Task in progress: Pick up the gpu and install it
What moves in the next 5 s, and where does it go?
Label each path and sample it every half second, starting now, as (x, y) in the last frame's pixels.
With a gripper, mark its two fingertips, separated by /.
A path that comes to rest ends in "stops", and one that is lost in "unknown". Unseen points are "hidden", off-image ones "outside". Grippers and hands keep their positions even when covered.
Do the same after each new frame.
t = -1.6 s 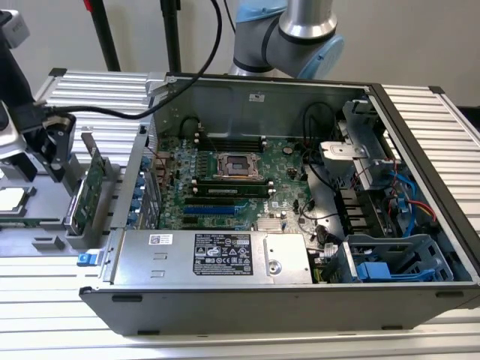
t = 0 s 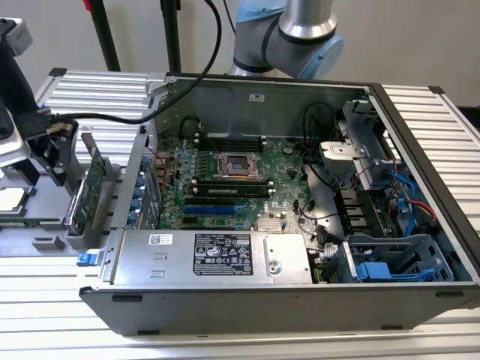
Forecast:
gripper: (76, 173)/(7, 172) (77, 175)/(9, 174) (77, 176)/(10, 175) (78, 177)/(11, 176) (79, 178)/(11, 177) (79, 179)/(12, 178) (79, 179)/(12, 178) stops

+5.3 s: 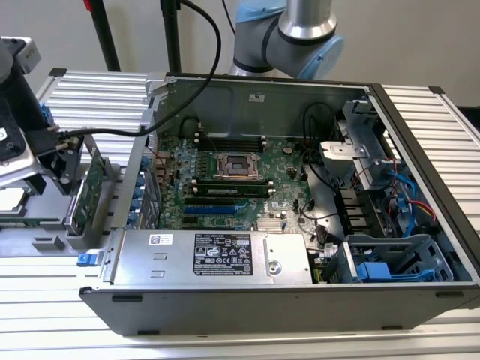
gripper: (81, 183)/(15, 182) (81, 184)/(16, 183) (82, 185)/(17, 184) (83, 185)/(18, 185) (83, 184)/(19, 184) (84, 184)/(20, 183) (85, 182)/(21, 181) (86, 179)/(22, 178) (86, 177)/(24, 176) stops

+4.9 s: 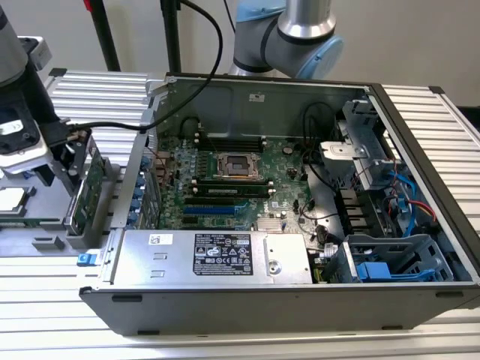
gripper: (88, 175)/(25, 174) (88, 176)/(26, 174) (89, 178)/(28, 175) (89, 180)/(29, 176) (90, 181)/(31, 177) (91, 183)/(32, 179) (92, 183)/(33, 179) (92, 183)/(33, 180) (93, 185)/(34, 181) stops

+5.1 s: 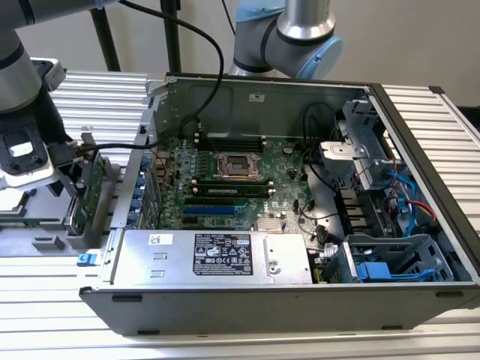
gripper: (94, 188)/(36, 184) (94, 189)/(36, 185) (94, 189)/(37, 185) (95, 190)/(37, 186) (95, 191)/(38, 187) (96, 193)/(39, 189) (96, 194)/(40, 190) stops

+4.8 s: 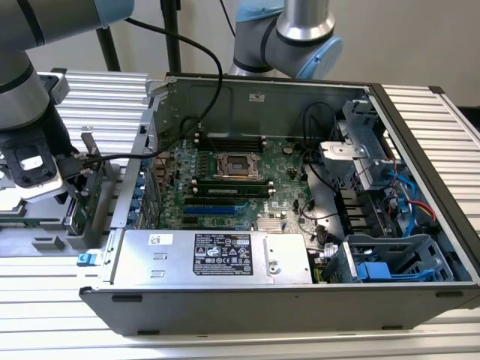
gripper: (97, 196)/(41, 193) (98, 197)/(42, 194) (98, 197)/(42, 194) (98, 198)/(43, 195) (99, 199)/(43, 196) (99, 199)/(44, 197) (99, 200)/(44, 197) (99, 200)/(44, 197) (75, 203)/(75, 203) stops

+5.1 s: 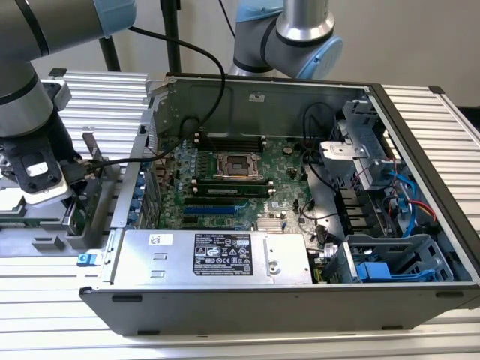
gripper: (75, 203)/(75, 203) (75, 203)/(75, 203) (75, 203)/(75, 203) (74, 202)/(74, 202) (73, 200)/(73, 200) (71, 197)/(71, 197) (70, 194)/(70, 194) stops

